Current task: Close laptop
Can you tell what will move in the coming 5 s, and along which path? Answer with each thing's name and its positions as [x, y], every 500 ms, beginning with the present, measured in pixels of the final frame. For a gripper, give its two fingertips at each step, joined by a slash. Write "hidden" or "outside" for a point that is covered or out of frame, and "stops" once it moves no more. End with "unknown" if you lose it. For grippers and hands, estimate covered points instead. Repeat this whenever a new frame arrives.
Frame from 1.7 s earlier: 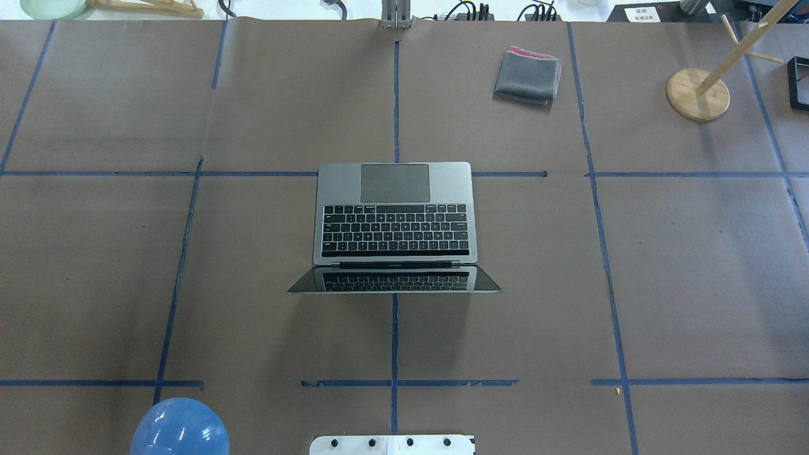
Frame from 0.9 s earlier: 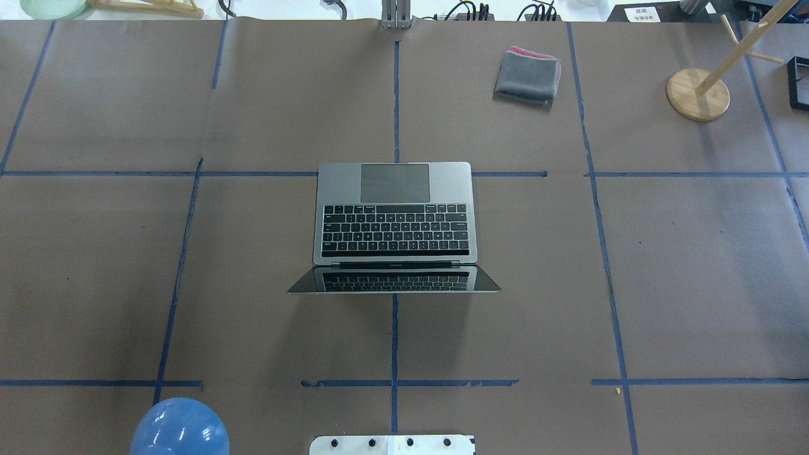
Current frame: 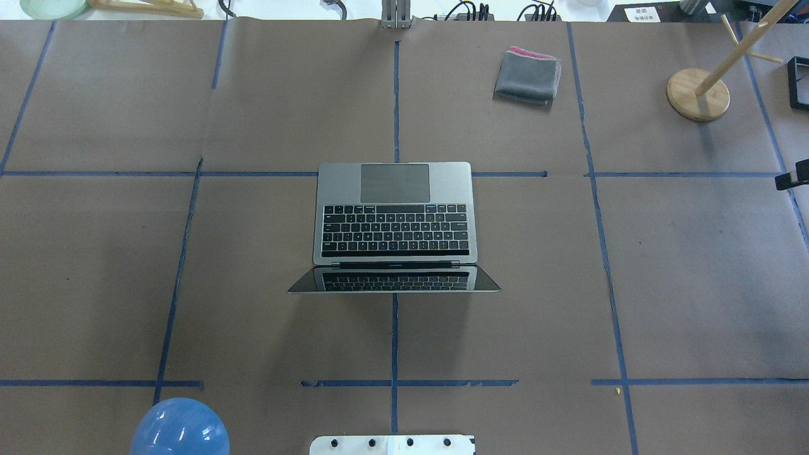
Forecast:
robot's left gripper: outside outside/[30, 166] [109, 230]/[144, 235] [184, 294]/[216, 298] [252, 318]/[273, 319] [291, 307]/[291, 307] [301, 305]/[302, 305] [302, 306]/[303, 306] [303, 307]/[303, 307] [302, 301]/[303, 301] [299, 280]/[299, 280]
robot's right gripper: [782, 183]/outside [694, 221]/[729, 228] [603, 273]/[637, 279] [572, 321]/[601, 324] [533, 336]/[540, 337] [513, 328]/[513, 328] [503, 322]/[503, 322] [499, 319]/[499, 319] [498, 308]/[498, 308] [496, 286]/[496, 286] [484, 267]/[484, 267]

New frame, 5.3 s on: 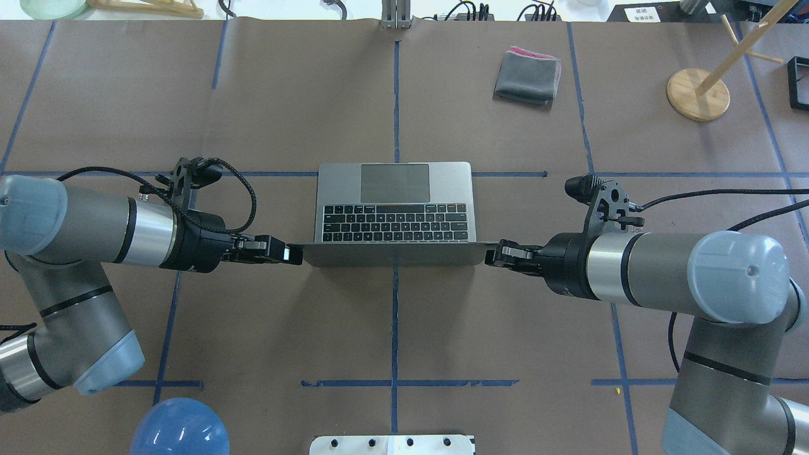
robot's left gripper: [301, 258]/[301, 258] [308, 230]/[308, 230] [312, 204]/[312, 204] [310, 195]/[310, 195] [314, 192]/[314, 192] [318, 186]/[319, 186] [320, 186]/[320, 186] [309, 186]/[323, 183] [238, 171]/[282, 164] [110, 133]/[159, 141] outside
robot's right gripper: [487, 257]/[487, 257] [484, 232]/[484, 232] [483, 212]/[483, 212] [471, 193]/[471, 193] [465, 182]/[465, 182] [467, 180]/[467, 180] [465, 179]/[465, 179] [469, 165]/[489, 173] [514, 152]/[557, 161] [639, 132]/[687, 131] [784, 137]/outside

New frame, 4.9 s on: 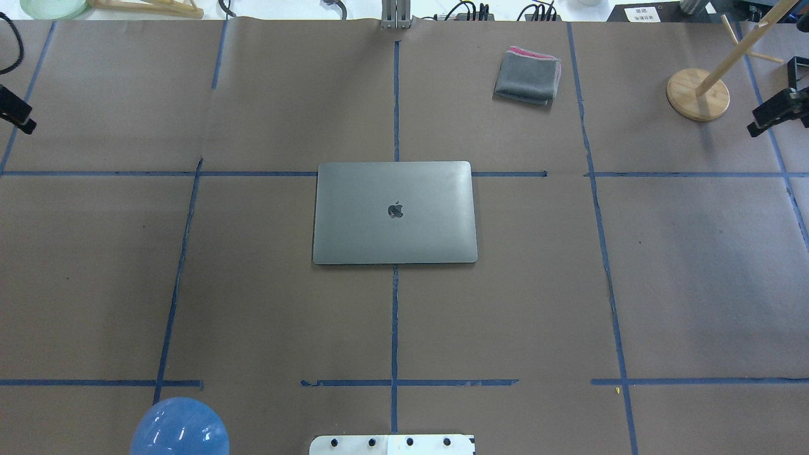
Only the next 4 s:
robot's left gripper: outside/[35, 129] outside outside outside stops
robot's right gripper: [747, 132]/[796, 123] outside outside outside outside outside outside stops

